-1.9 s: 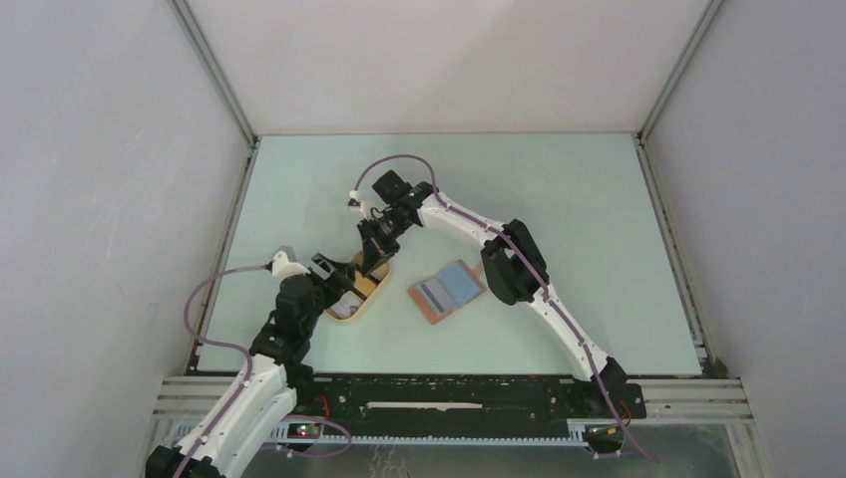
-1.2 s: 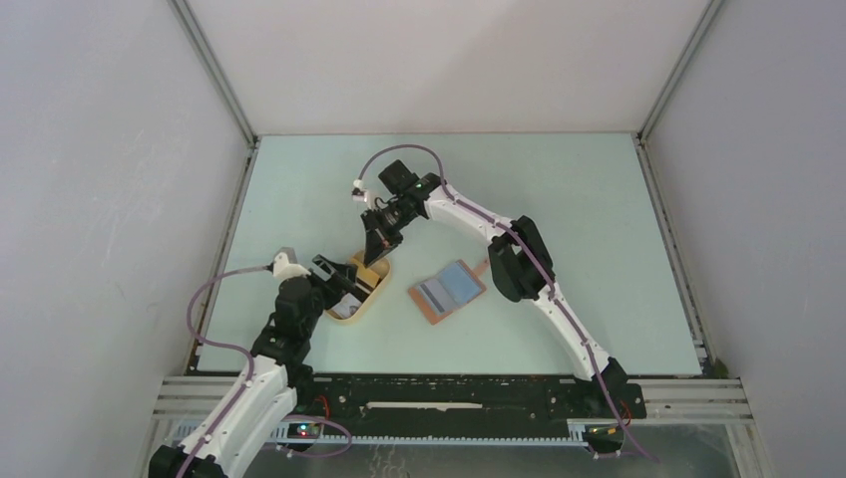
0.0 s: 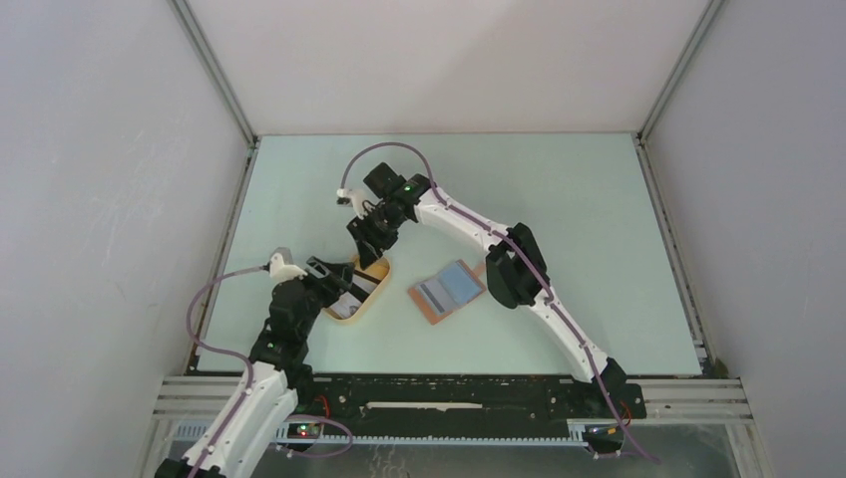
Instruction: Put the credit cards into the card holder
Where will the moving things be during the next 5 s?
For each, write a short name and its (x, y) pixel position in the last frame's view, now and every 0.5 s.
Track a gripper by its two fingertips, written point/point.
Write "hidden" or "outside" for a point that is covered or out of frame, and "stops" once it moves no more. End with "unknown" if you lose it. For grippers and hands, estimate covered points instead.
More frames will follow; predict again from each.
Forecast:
orange card with black stripe: (370, 273) (370, 273) (370, 273) (370, 273) (370, 273) (370, 273) (372, 269) (371, 263) (365, 258) stops
robot's right gripper: (363, 268)/(371, 259) (362, 273)/(373, 256) (360, 278)/(372, 259) (363, 277)/(373, 259) (364, 270)/(370, 260) (366, 266)/(369, 261) (368, 258)/(368, 258) (368, 256)/(368, 256) (362, 253)/(362, 253) (358, 246)/(358, 246) (358, 246)/(358, 246)

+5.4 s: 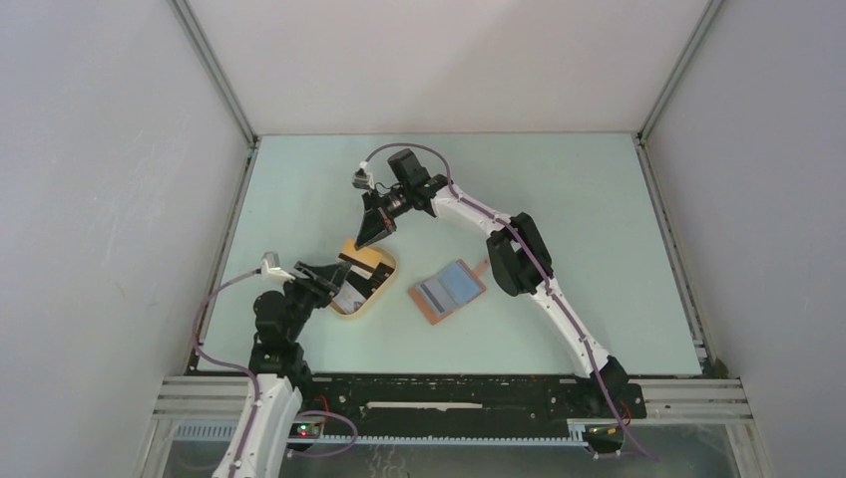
robot's left gripper: (340, 272)/(348, 263) (344, 262)/(349, 256) (350, 259)/(350, 259) (350, 261)/(350, 261) (350, 262)/(350, 262) (349, 266)/(355, 261) (349, 260)/(355, 257) (353, 262)/(356, 260) stops
robot's right gripper: (358, 246)/(358, 246) (356, 248)/(356, 248) (357, 251)/(357, 251) (365, 263)/(370, 264) (366, 274)/(367, 274) (368, 269)/(368, 269) (372, 261)/(372, 261) stops

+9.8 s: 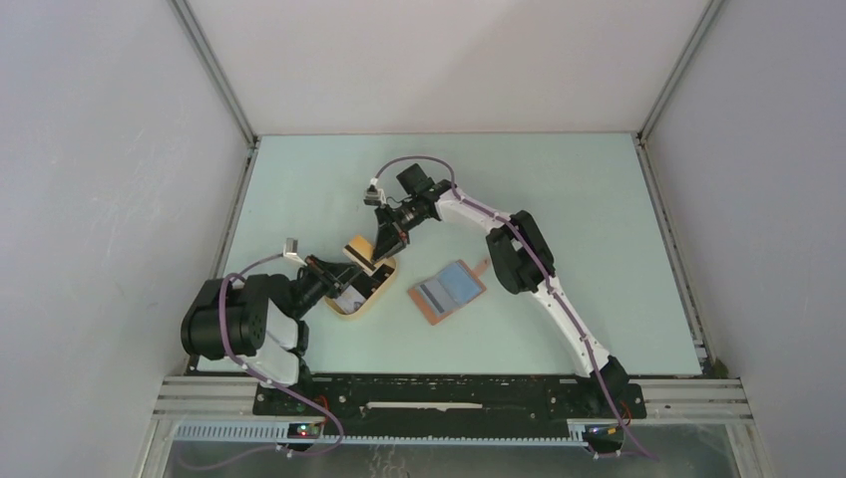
orange card with black stripe: (362, 254) (371, 256) (378, 248) (380, 253) (371, 276) (366, 274) stops
white credit card: (349, 293) (358, 260) (352, 248) (333, 250) (340, 267) (367, 271) (395, 275) (439, 278) (450, 283) stops
robot's left gripper: (364, 263)/(364, 263) (364, 262)/(364, 262) (355, 256)/(355, 256) (331, 258)/(331, 258) (336, 272)/(336, 272) (343, 270)/(343, 270) (400, 292)/(400, 292) (439, 290)/(439, 290) (450, 294)/(450, 294) (453, 299)/(454, 300) (424, 280)/(429, 282)
robot's right gripper: (372, 263)/(372, 263) (369, 266)/(370, 267) (375, 260)/(375, 260) (377, 262)/(377, 262) (366, 287)/(368, 285) (378, 266)/(383, 254) (473, 277)/(479, 241) (479, 289)/(478, 273) (465, 286)/(462, 273) (460, 280)/(460, 280) (462, 272)/(462, 272)

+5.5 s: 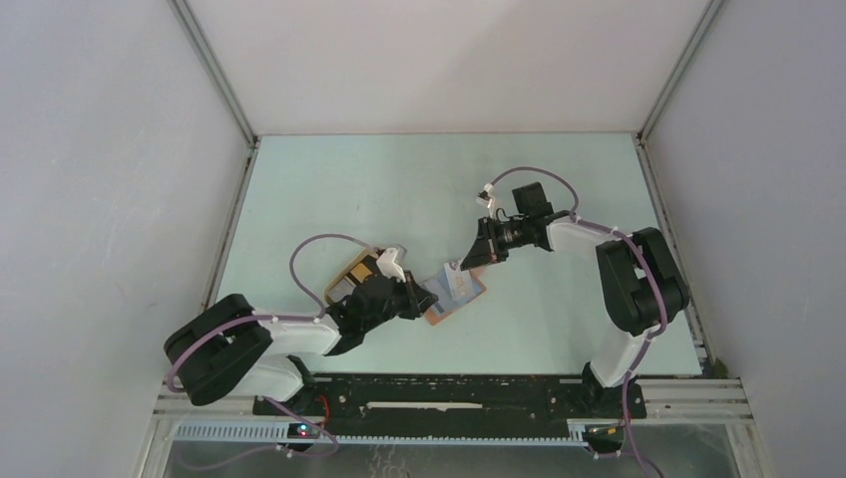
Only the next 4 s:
white credit card: (459, 281) (456, 280) (455, 281) (452, 286) (451, 291) (450, 292) stops
robot's right gripper: (461, 266)/(461, 266) (459, 265)/(459, 265) (457, 268)/(457, 268) (455, 273)/(455, 273) (455, 277)/(455, 277) (454, 280)/(454, 280) (448, 282)/(448, 282) stops

